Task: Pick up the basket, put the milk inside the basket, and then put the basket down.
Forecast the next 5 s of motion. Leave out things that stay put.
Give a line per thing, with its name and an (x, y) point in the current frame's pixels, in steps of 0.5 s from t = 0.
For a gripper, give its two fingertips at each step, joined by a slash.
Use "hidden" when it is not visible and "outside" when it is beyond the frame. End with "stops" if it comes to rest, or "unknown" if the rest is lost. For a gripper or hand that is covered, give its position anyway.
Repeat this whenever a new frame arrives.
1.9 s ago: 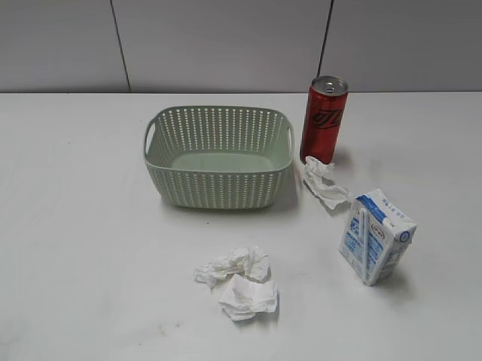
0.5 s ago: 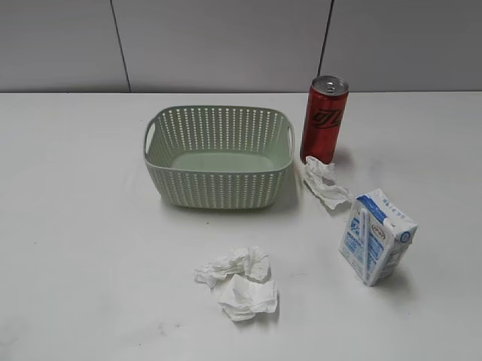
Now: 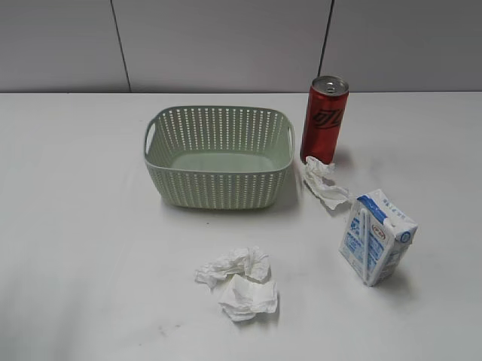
green plastic basket: (218, 156) (218, 156) (218, 156) (218, 156) (217, 164) (213, 146) (188, 177) (180, 172) (177, 173) stops
robot's left gripper: outside (69, 84)/(110, 89) (134, 121)/(169, 125) (145, 163)/(180, 164) (163, 163)/(168, 163) (152, 145)/(153, 145) (116, 180)/(117, 180) (110, 176)/(110, 176) stops
robot's right gripper: outside outside outside outside outside outside outside outside (421, 217)/(459, 196) (355, 219)/(398, 202) (351, 248)/(387, 234)

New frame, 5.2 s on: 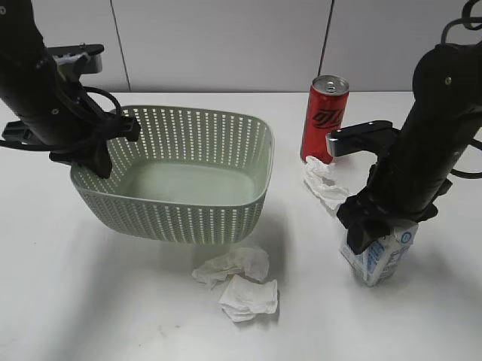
green plastic basket: (175, 174) (175, 174) (174, 176) (184, 173) (192, 171) (194, 166) (193, 173) (192, 180) (193, 180) (196, 172) (211, 133)
blue and white milk carton: (377, 238) (379, 241) (424, 165) (335, 115) (255, 101) (230, 145) (225, 166) (225, 174) (225, 172) (227, 163) (237, 123)
robot's left gripper: (109, 176)/(109, 176) (109, 176)/(109, 176) (107, 176)/(108, 176) (117, 172)/(117, 172) (126, 173)/(127, 173) (130, 168)/(130, 168) (126, 177)/(127, 177) (127, 180)/(128, 180) (125, 186)/(126, 186) (134, 156)/(135, 156) (150, 133)/(151, 133)
robot's right gripper: (355, 250)/(383, 242) (363, 249)/(385, 244) (409, 152)/(434, 145) (347, 53)/(373, 47) (220, 124)/(243, 115) (204, 158)/(226, 151) (199, 155)/(236, 142) (222, 90)/(270, 76) (434, 89)/outside outside outside

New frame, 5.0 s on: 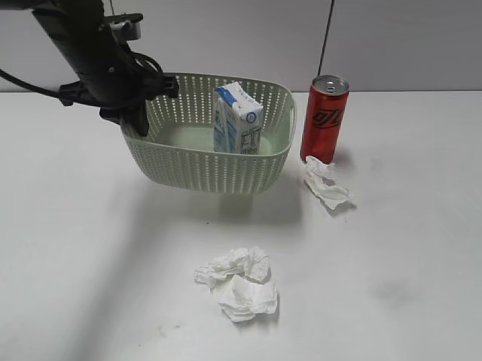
robot's left gripper: (149, 133)/(149, 133) (161, 144)/(161, 144) (160, 146)/(161, 146) (138, 132)/(179, 127) (40, 81)/(90, 81) outside outside outside outside stops

